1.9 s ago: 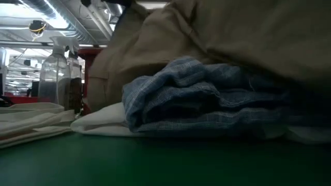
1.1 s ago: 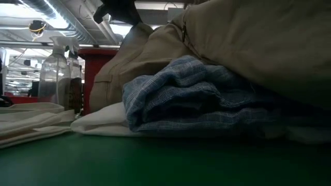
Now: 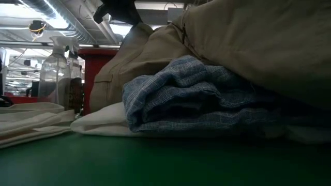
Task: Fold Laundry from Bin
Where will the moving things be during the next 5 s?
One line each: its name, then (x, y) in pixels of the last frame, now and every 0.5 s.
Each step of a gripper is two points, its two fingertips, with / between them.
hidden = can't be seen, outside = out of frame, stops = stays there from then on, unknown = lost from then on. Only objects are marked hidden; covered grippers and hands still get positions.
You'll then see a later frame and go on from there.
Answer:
khaki trousers: (220, 55) (221, 56) (221, 56) (221, 56) (222, 56) (222, 57) (222, 56) (213, 48) (199, 42) (183, 42) (166, 43)
robot's left gripper: (143, 27)/(143, 26) (143, 27)/(143, 26) (143, 27)/(143, 26) (143, 26)/(143, 26) (143, 26)/(144, 26) (143, 26)/(144, 26) (143, 26)/(144, 26) outside outside outside outside

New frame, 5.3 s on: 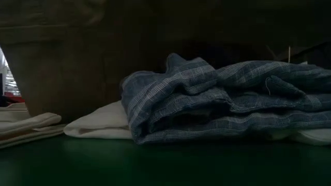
khaki trousers: (155, 44) (159, 44) (164, 44) (167, 46) (164, 53) (154, 65) (146, 75) (143, 80) stops
robot's left gripper: outside outside outside outside (72, 31)/(72, 31) (74, 45)/(74, 45) (67, 52)/(67, 52) (64, 70)/(65, 70) (69, 73)/(70, 73) (65, 74)/(70, 75) (65, 74)/(71, 75)
robot's right gripper: outside outside outside outside outside (276, 23)/(276, 23) (252, 53)/(252, 53) (248, 69)/(248, 69) (242, 74)/(242, 74) (240, 74)/(243, 74) (250, 70)/(253, 70)

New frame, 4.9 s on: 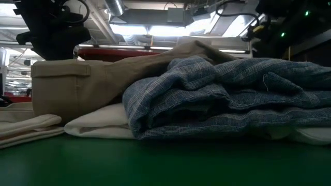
robot's left gripper: (65, 74)/(71, 75) (67, 74)/(73, 75) (68, 74)/(75, 75) (69, 74)/(75, 75) (69, 74)/(75, 75) (69, 74)/(76, 75) (70, 74)/(76, 75) (70, 74)/(76, 75) (78, 73)/(85, 72) (116, 51)/(120, 42) (86, 85)/(85, 77)
robot's right gripper: (246, 74)/(250, 73) (285, 41)/(279, 53) (286, 53)/(278, 59) (287, 68)/(276, 72) (283, 71)/(274, 74) (292, 83)/(279, 86) (289, 89)/(277, 92) (282, 96)/(273, 96) (277, 96)/(276, 96) stops

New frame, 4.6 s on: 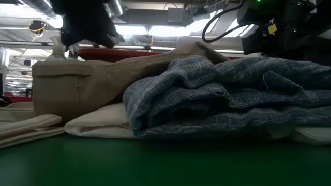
khaki trousers: (143, 82) (145, 88) (148, 91) (151, 93) (152, 92) (152, 77) (155, 62) (165, 50) (178, 44) (186, 42) (187, 40)
robot's left gripper: (113, 47)/(116, 38) (84, 95)/(82, 89) (86, 110)/(85, 106) (81, 145)/(78, 147) (83, 146)/(83, 146) (75, 78)/(75, 78) (92, 20)/(92, 20) outside outside outside outside
robot's right gripper: (277, 96)/(277, 96) (277, 96)/(277, 96) (278, 96)/(277, 96) (280, 95)/(279, 95) (279, 95)/(279, 95) (275, 71)/(274, 72) (252, 35)/(252, 35) (259, 26)/(259, 26) (259, 19)/(258, 19) (267, 16)/(267, 16) (271, 12)/(271, 12)

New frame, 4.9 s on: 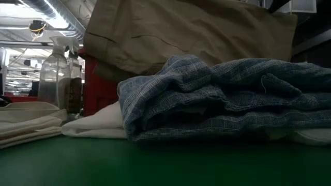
khaki trousers: (186, 40) (191, 38) (197, 36) (202, 33) (207, 32) (216, 35) (226, 42) (230, 43) (228, 38) (222, 34) (225, 37)
robot's right gripper: (272, 12)/(271, 12) (269, 11)/(269, 12) (263, 7)/(263, 7) outside outside outside outside outside outside outside outside

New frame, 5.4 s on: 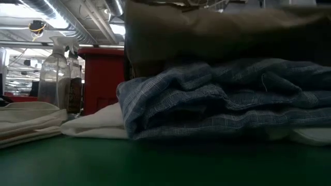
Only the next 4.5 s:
khaki trousers: (228, 39) (225, 53) (227, 53) (229, 54) (231, 57) (233, 57) (235, 56) (236, 56) (238, 56) (239, 56)
robot's left gripper: outside outside (253, 33)/(256, 31) (271, 84)/(271, 84) (266, 83)/(266, 83) (245, 39)/(245, 39) (186, 18)/(186, 18) (215, 4)/(219, 3) (232, 1)/outside outside
robot's right gripper: outside outside outside (325, 5)/(325, 6) outside outside outside outside outside outside

